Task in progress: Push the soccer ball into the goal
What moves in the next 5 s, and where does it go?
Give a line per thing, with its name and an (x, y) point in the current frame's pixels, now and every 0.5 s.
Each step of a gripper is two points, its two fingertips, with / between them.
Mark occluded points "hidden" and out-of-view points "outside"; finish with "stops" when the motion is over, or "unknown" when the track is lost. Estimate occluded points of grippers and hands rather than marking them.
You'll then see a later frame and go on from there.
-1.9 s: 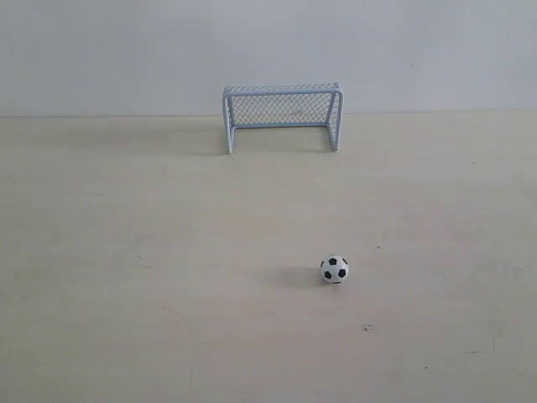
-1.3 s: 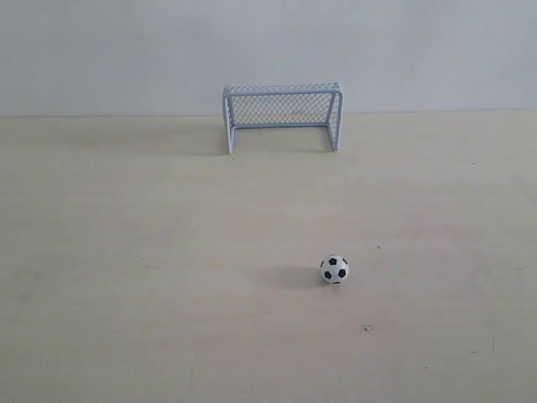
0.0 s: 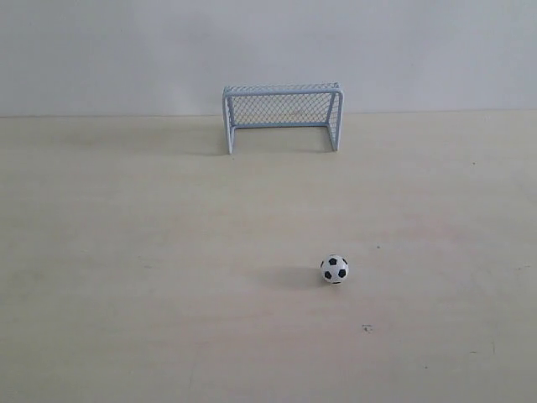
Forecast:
robot's right gripper: outside outside outside (479, 143)/(479, 143) (398, 266)/(398, 266) (365, 289)/(365, 289) (369, 297)/(369, 297) (358, 300)/(358, 300) (360, 314)/(360, 314) (351, 308)/(351, 308) (347, 315)/(347, 315)

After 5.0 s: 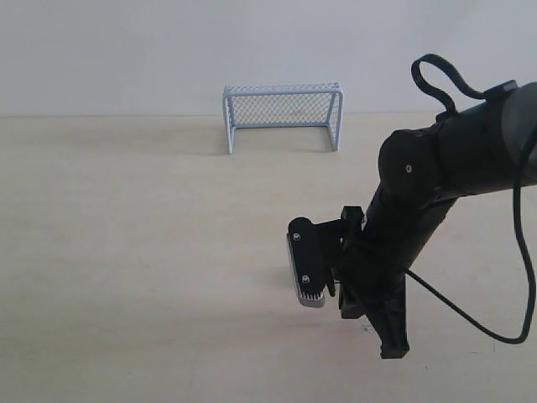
small black and white soccer ball: hidden hidden hidden (302, 195) (280, 186) (268, 287) hidden hidden hidden hidden hidden
robot's right gripper: (347, 315)/(347, 315) (356, 331)/(356, 331) (354, 328)/(354, 328) (340, 278)/(340, 278) (348, 154)/(348, 154) (408, 230)/(408, 230) (434, 272)/(434, 272) (435, 284)/(435, 284) (427, 190)/(427, 190) outside outside

